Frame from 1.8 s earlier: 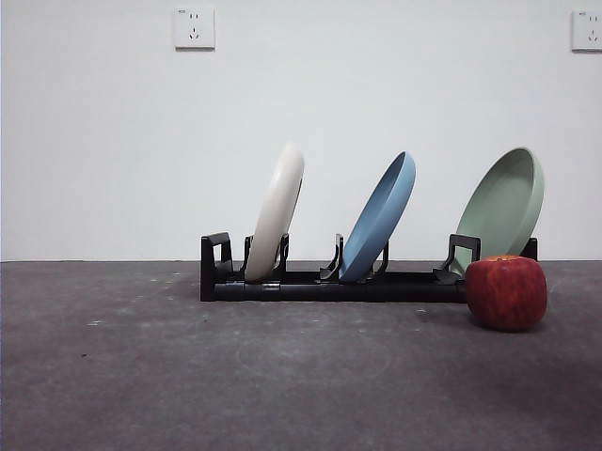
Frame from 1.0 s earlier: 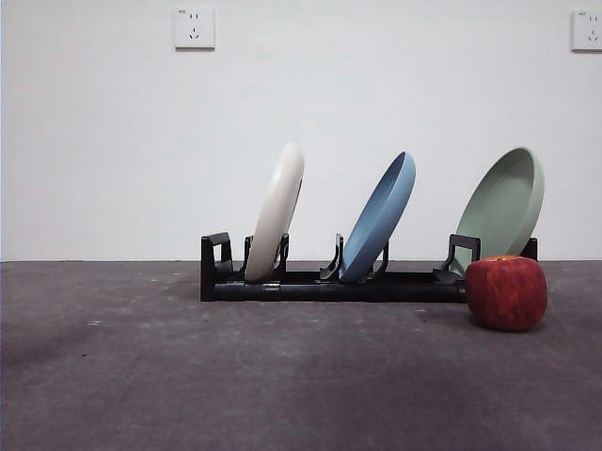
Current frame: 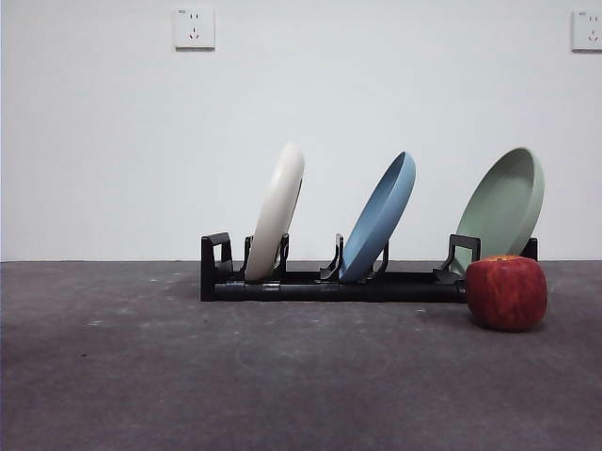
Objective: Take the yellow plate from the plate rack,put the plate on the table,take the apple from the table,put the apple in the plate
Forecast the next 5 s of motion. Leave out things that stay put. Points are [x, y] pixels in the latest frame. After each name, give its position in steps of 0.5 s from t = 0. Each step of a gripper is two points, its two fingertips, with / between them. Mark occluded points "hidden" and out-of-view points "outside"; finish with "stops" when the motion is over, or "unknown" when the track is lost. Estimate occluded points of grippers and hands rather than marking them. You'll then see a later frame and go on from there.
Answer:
pale cream plate: [275, 212] [275, 212] [275, 212] [275, 212] [275, 214] [273, 206] [265, 145] [286, 209] [309, 279] [329, 336] [331, 345]
left gripper: outside outside [233, 112]/[285, 72] [254, 169]/[307, 139] [281, 177]/[305, 170] [284, 161]/[298, 161] [276, 91]/[289, 94] [311, 191]/[317, 202] [345, 288]/[347, 307] [362, 327]/[382, 363] [357, 289]/[406, 348]

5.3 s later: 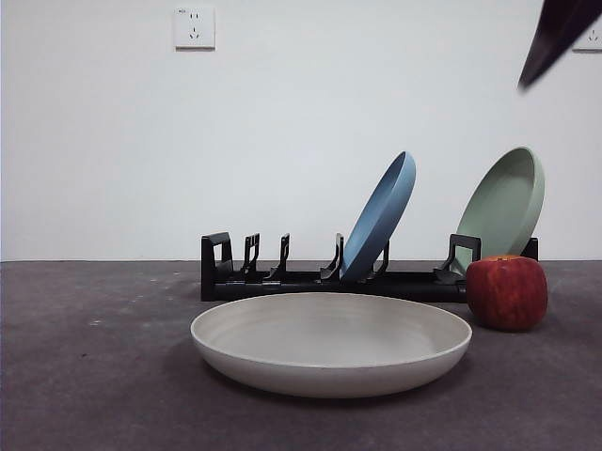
red apple: [506, 292] [506, 292] [506, 292] [508, 283] [403, 230] [351, 287] [346, 311] stops
right gripper: [522, 89]/[600, 99] [463, 247]/[544, 250] [461, 297]/[546, 289] [473, 291]/[546, 279] [366, 231]/[443, 227] [311, 293]/[394, 282] [310, 302]/[396, 294] [319, 266]/[409, 273] [419, 129]/[511, 164] outside outside

